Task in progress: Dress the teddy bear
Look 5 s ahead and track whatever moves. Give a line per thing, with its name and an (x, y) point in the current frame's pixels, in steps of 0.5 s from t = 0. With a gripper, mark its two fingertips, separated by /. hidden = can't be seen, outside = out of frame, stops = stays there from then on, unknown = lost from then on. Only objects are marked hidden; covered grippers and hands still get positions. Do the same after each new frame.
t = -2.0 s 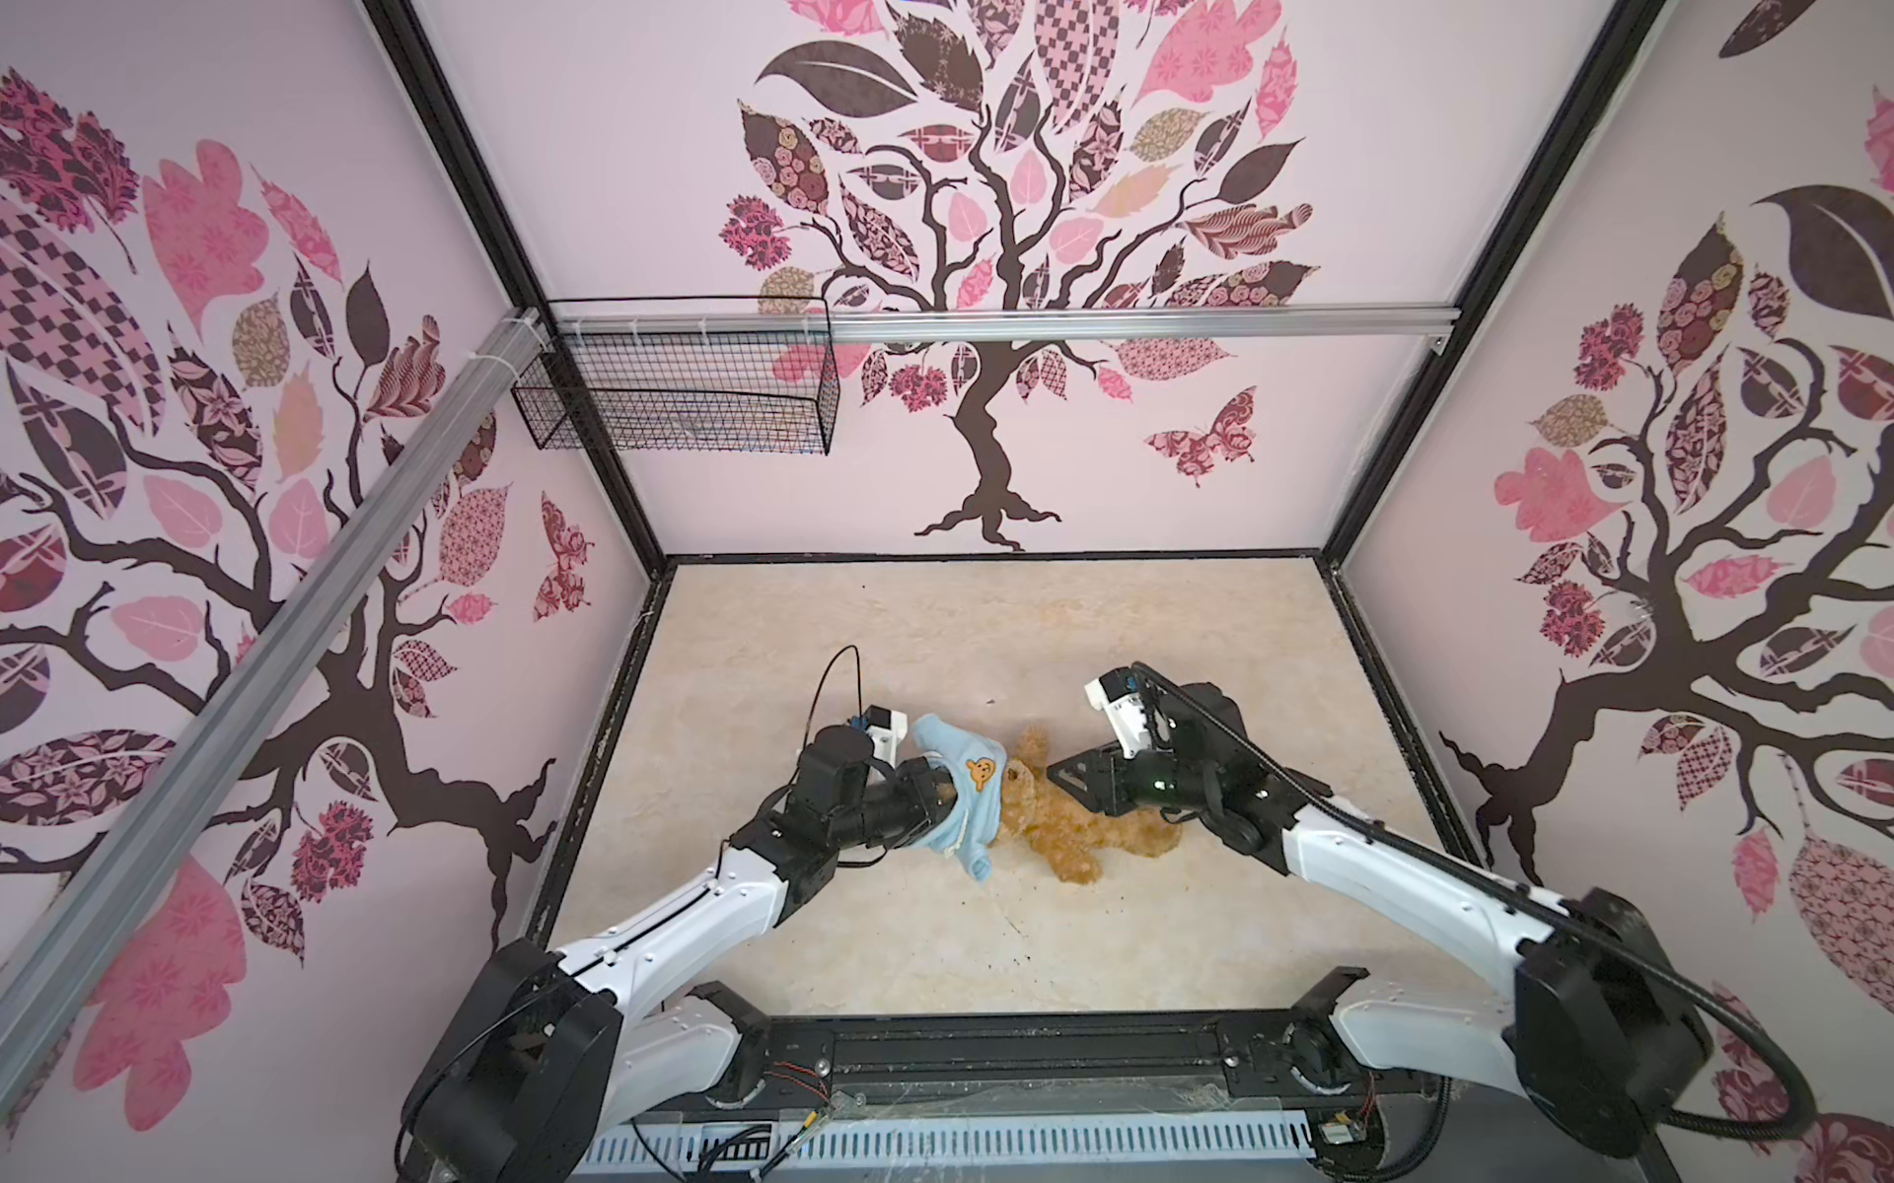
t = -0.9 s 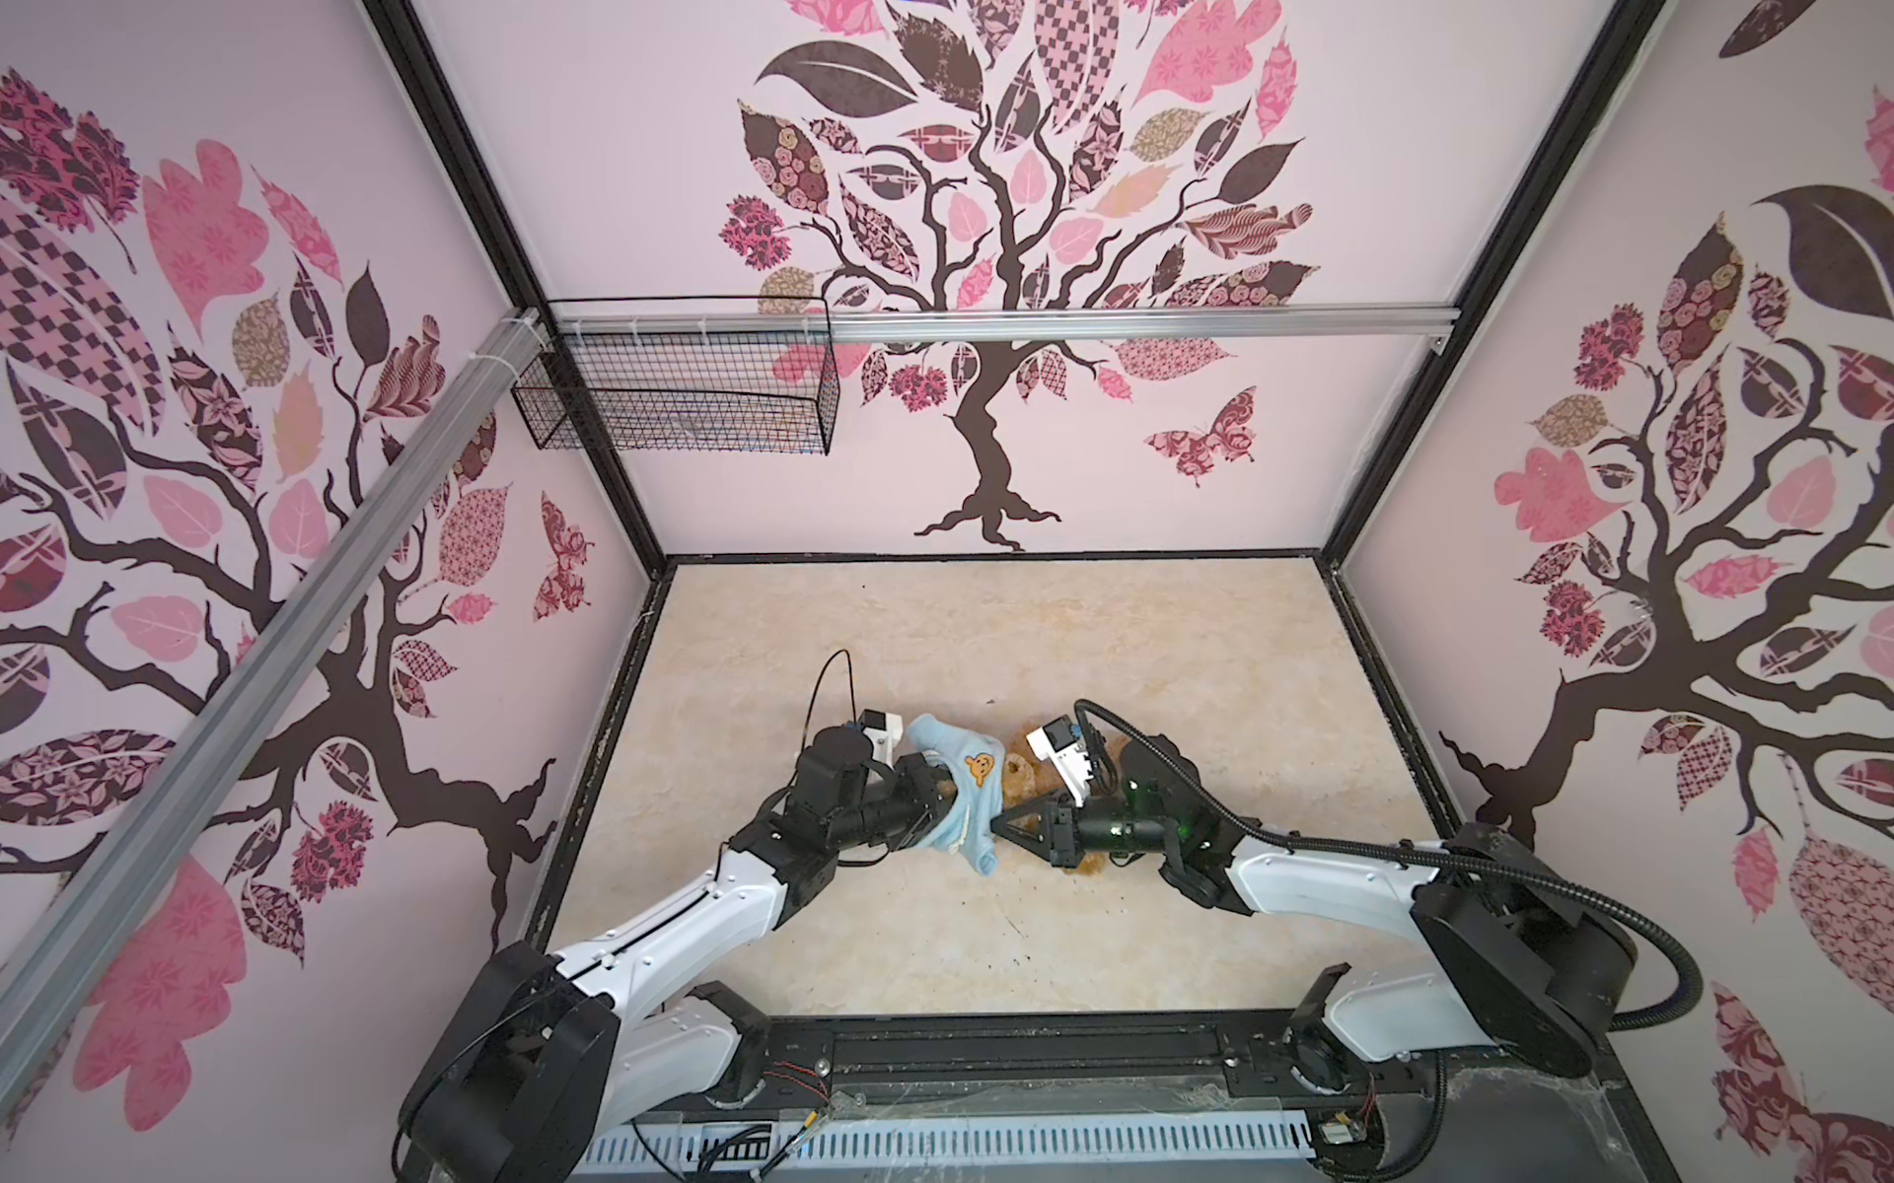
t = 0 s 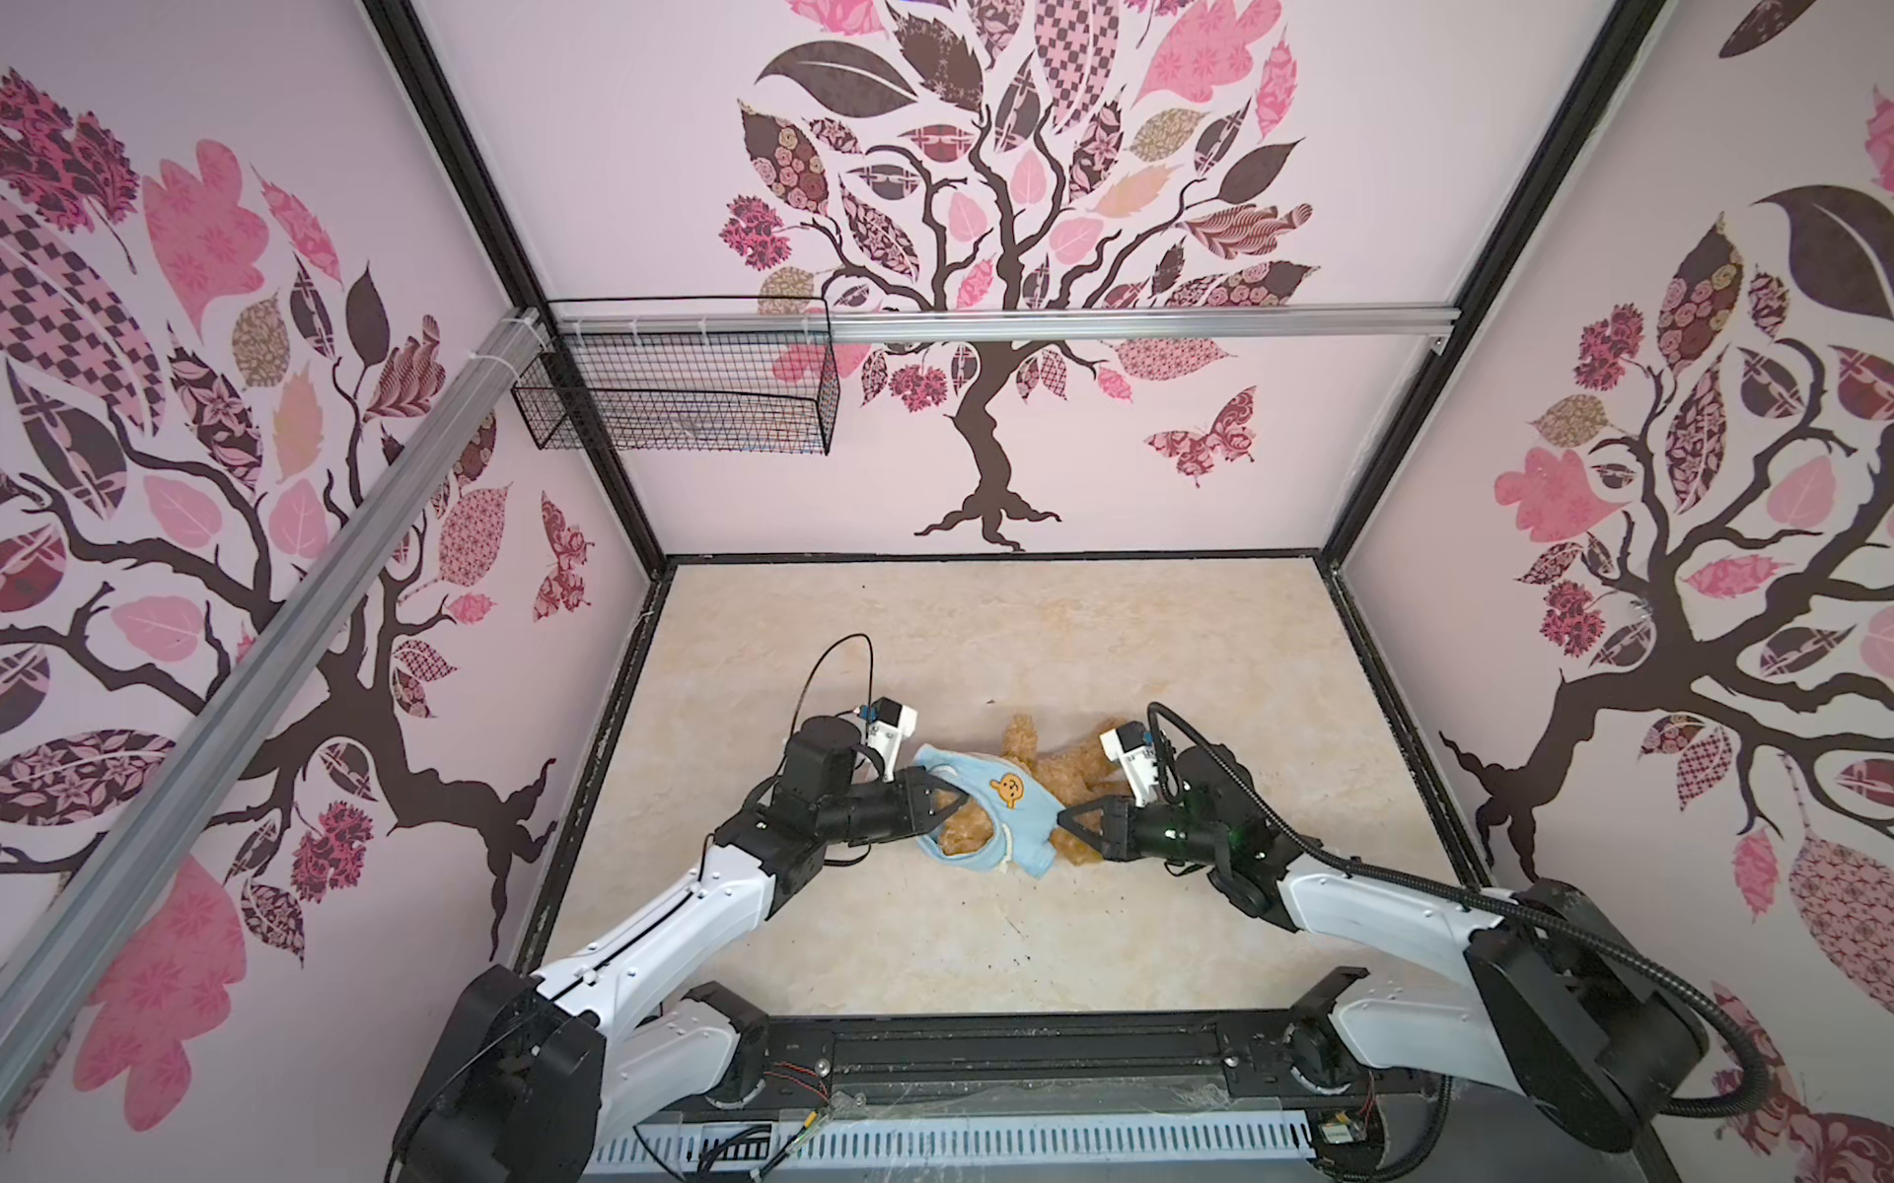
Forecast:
robot's left gripper: (965, 797)/(966, 797) (978, 794)/(980, 796) (982, 795)/(983, 796) (982, 797)/(984, 799) (969, 800)/(971, 802) (950, 779)/(952, 778) stops
robot's right gripper: (1061, 817)/(1062, 817) (1065, 786)/(1076, 782) (1027, 769)/(1035, 770) (1002, 762)/(1003, 762) (1083, 774)/(1083, 775) (1065, 777)/(1076, 776) (1010, 859)/(1019, 851) (1001, 834)/(1011, 827) (1065, 812)/(1066, 811) (1089, 801)/(1091, 801) (1069, 831)/(1085, 824)

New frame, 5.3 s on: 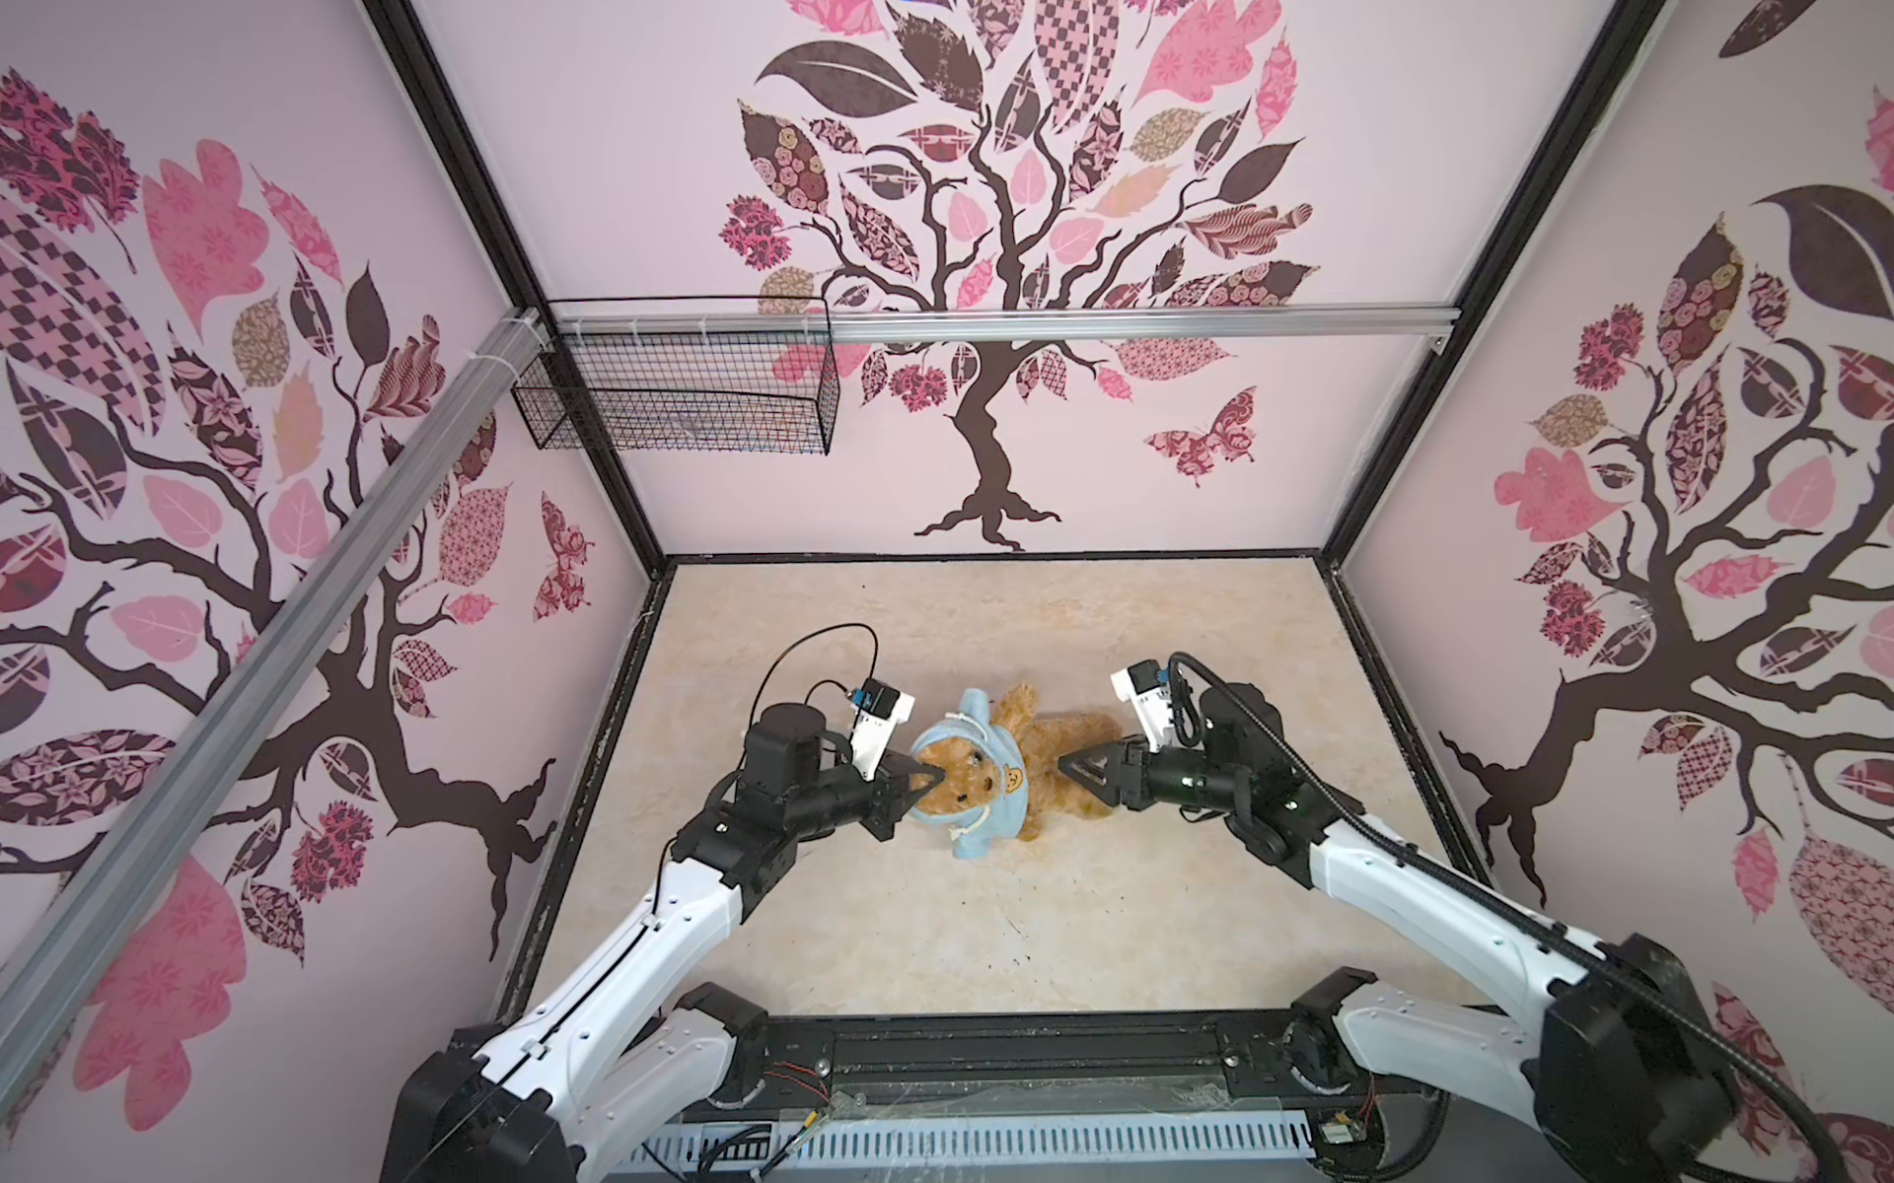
brown teddy bear: (1021, 769) (1028, 784) (1039, 797) (1047, 807) (1046, 807) (1045, 807) (1047, 807) (1047, 799) (1022, 779) (1009, 767) (1013, 766)
robot's left gripper: (939, 771)/(941, 772) (947, 787)/(949, 789) (951, 799)/(953, 801) (963, 822)/(964, 826) (960, 816)/(961, 819) (964, 818)/(964, 821) (966, 815)/(966, 819) (970, 813)/(970, 816) (949, 786)/(951, 787) stops
robot's right gripper: (1058, 764)/(1073, 759) (1017, 762)/(1025, 762) (1012, 764)/(1014, 763) (1077, 769)/(1079, 770) (1044, 741)/(1060, 719) (966, 798)/(980, 767) (980, 766)/(981, 765) (1016, 738)/(1020, 737) (1051, 712)/(1074, 706) (970, 868)/(990, 848) (968, 828)/(982, 820)

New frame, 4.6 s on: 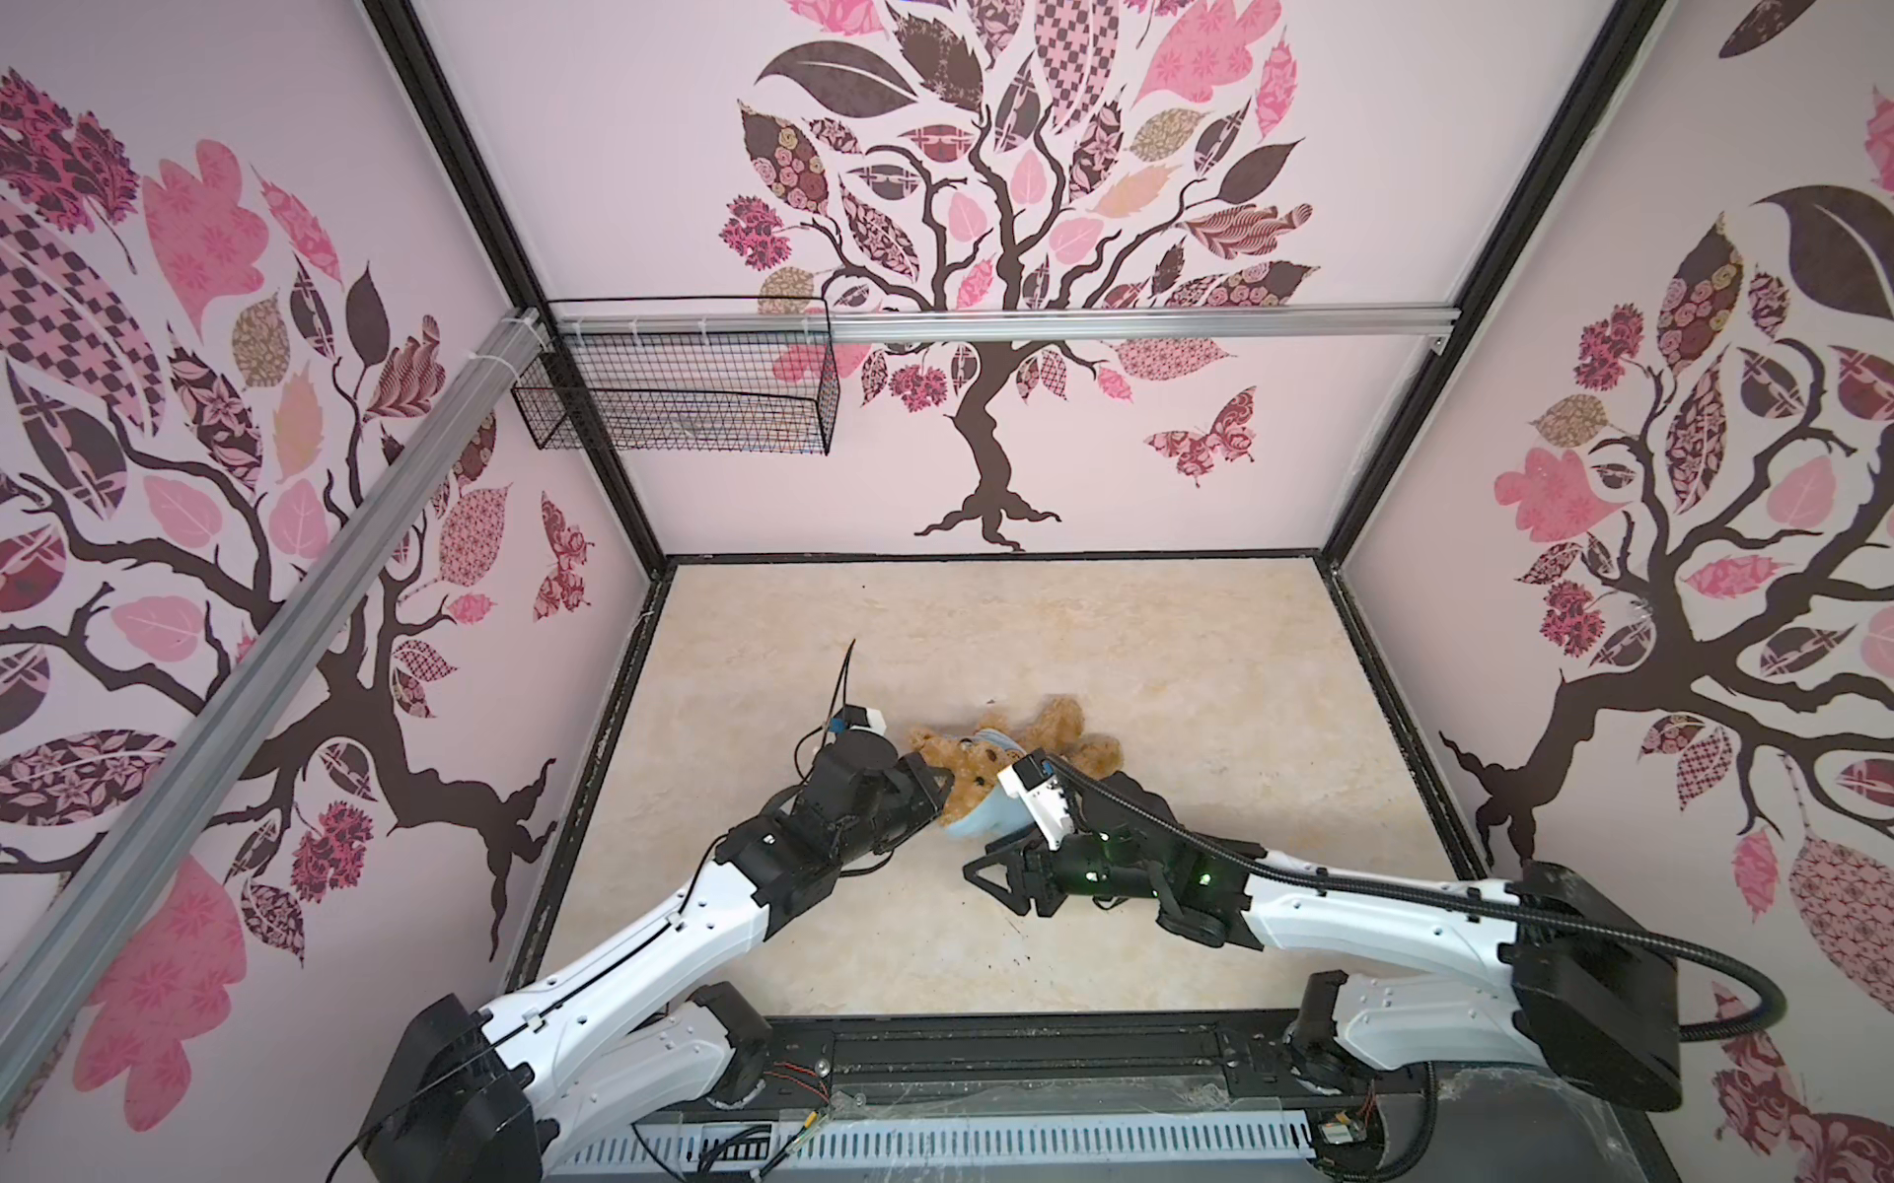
light blue hoodie: (997, 793) (1011, 788) (1017, 787) (1031, 798) (1031, 801) (1027, 801) (1024, 800) (1019, 792) (1029, 778) stops
robot's left gripper: (949, 781)/(951, 780) (955, 779)/(956, 778) (951, 776)/(953, 774) (961, 789)/(971, 781) (952, 823)/(984, 801) (956, 844)/(996, 834) (954, 824)/(994, 821) (969, 812)/(971, 812) (986, 784)/(988, 782) stops
robot's right gripper: (965, 869)/(987, 850) (973, 827)/(983, 822) (1012, 860)/(1030, 846) (1061, 757)/(1073, 758) (1048, 771)/(1054, 773) (1045, 772)/(1049, 773) (1045, 770)/(1053, 770) (1070, 765)/(1091, 761) (1066, 829)/(1081, 817) (1061, 800)/(1073, 791) (1060, 802)/(1069, 794)

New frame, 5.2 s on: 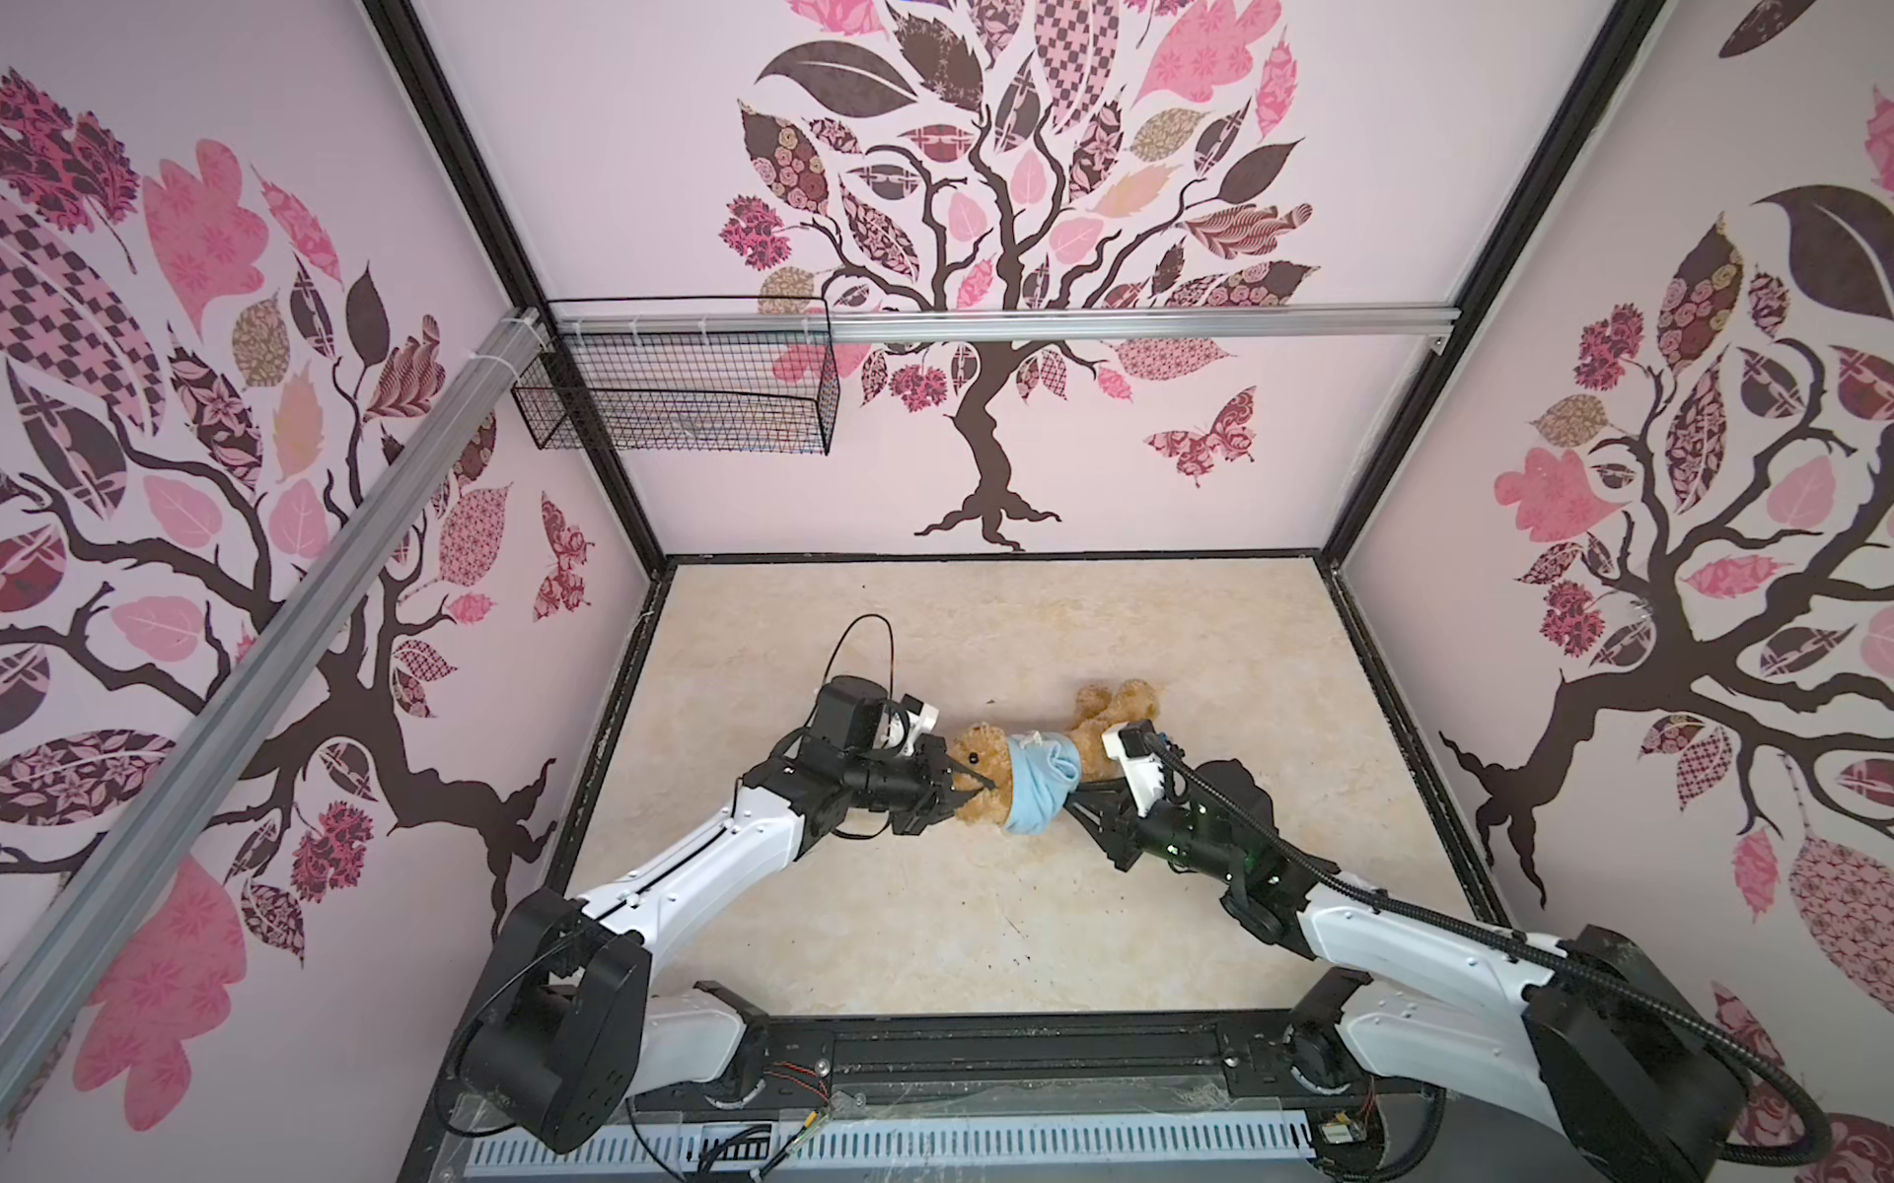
brown teddy bear: (1042, 763) (1039, 760) (1046, 749) (1050, 757) (1044, 793) (1038, 812) (1037, 820) (1045, 825) (1056, 830) stops
light blue hoodie: (1039, 781) (1042, 781) (1060, 775) (1061, 782) (1049, 813) (1044, 826) (1043, 832) (1048, 835) stops
robot's left gripper: (991, 795)/(992, 793) (984, 799)/(986, 797) (970, 791)/(972, 790) (977, 787)/(980, 787) (973, 814)/(975, 815) (947, 831)/(990, 837) (949, 809)/(990, 790) (974, 810)/(980, 806) (982, 817)/(984, 816) stops
robot's right gripper: (1061, 798)/(1069, 790) (1084, 779)/(1085, 779) (1129, 763)/(1130, 763) (1118, 776)/(1125, 776) (1071, 756)/(1081, 754) (1061, 824)/(1066, 824) (1062, 839)/(1065, 838) (1066, 838)/(1076, 836) (1059, 790)/(1072, 787) (1052, 804)/(1060, 802) (1053, 807)/(1062, 806)

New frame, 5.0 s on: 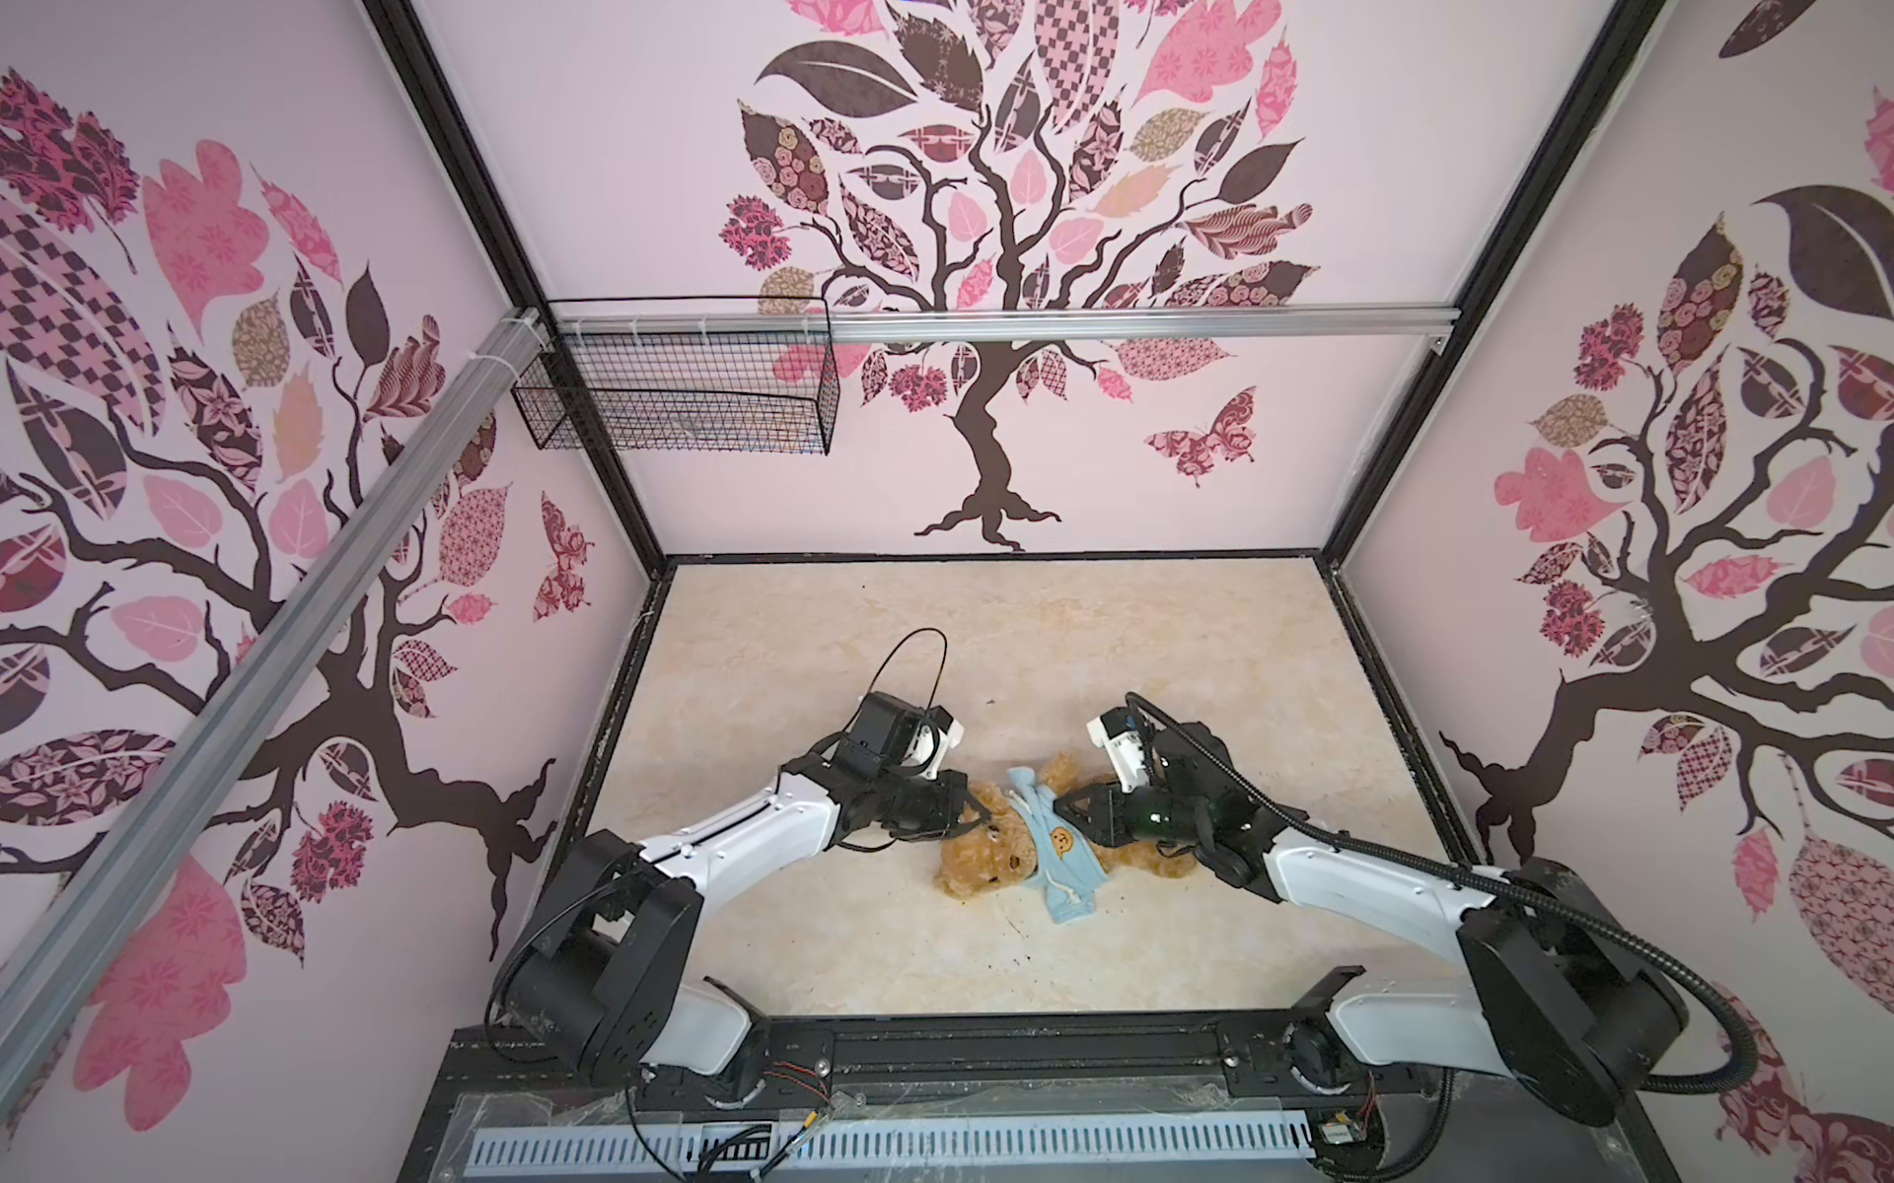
light blue hoodie: (1054, 843) (1054, 843) (1058, 827) (1061, 819) stops
robot's left gripper: (984, 821)/(986, 821) (982, 823)/(985, 823) (974, 818)/(976, 818) (968, 808)/(970, 808) (973, 810)/(976, 810) (965, 802)/(967, 803) (946, 803)/(949, 802) (955, 815)/(958, 814) stops
robot's right gripper: (1053, 808)/(1062, 806) (1046, 813)/(1053, 811) (1065, 793)/(1067, 792) (1113, 777)/(1114, 777) (1095, 783)/(1096, 783) (1129, 782)/(1130, 783) (1135, 783)/(1135, 783) (1119, 781)/(1121, 782) (1108, 770)/(1128, 766) (1099, 778)/(1120, 775) (1105, 850)/(1120, 848)

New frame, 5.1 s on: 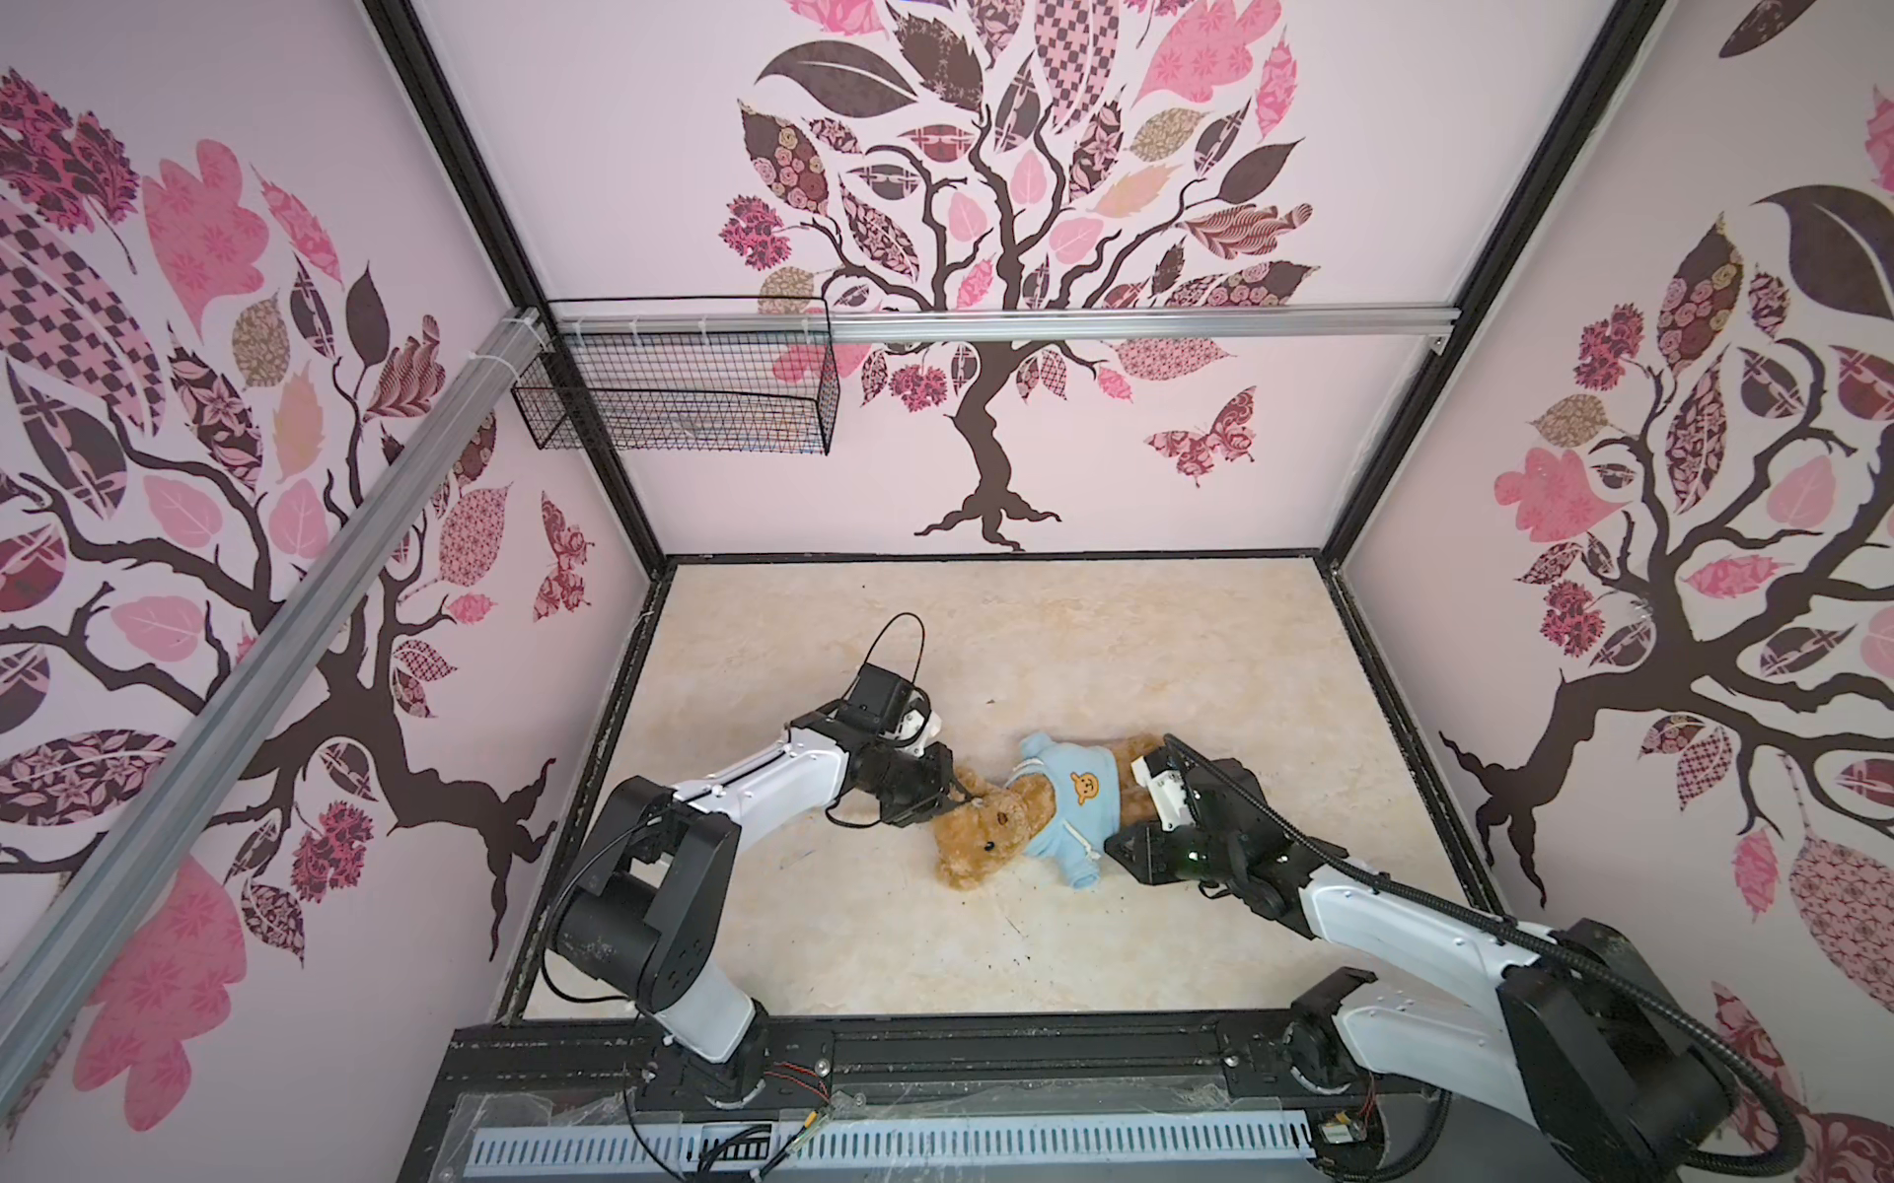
brown teddy bear: (1048, 807) (1042, 793) (1036, 804) (1027, 792) (1018, 780) (1015, 787) (1015, 806) (1019, 816) (1022, 826) stops
light blue hoodie: (1068, 807) (1060, 793) (1051, 804) (1039, 795) (1028, 785) (1023, 795) (1021, 818) (1025, 824) (1028, 832) stops
robot's left gripper: (966, 807)/(970, 805) (898, 740)/(945, 726) (985, 756)/(1028, 813) (1030, 781)/(1050, 838) (1046, 791)/(1047, 794) (1029, 768)/(1030, 771) (1028, 796)/(1029, 799) (1037, 795)/(1039, 803) (994, 764)/(1005, 790) (1006, 814)/(1007, 819) (1010, 813)/(1011, 818)
robot's right gripper: (1104, 846)/(1113, 845) (1098, 815)/(1099, 816) (1084, 795)/(1085, 796) (1081, 791)/(1081, 791) (1083, 777)/(1093, 781) (1065, 803)/(1093, 768) (1057, 823)/(1087, 770) (1045, 818)/(1053, 801) (1048, 823)/(1053, 811) stops

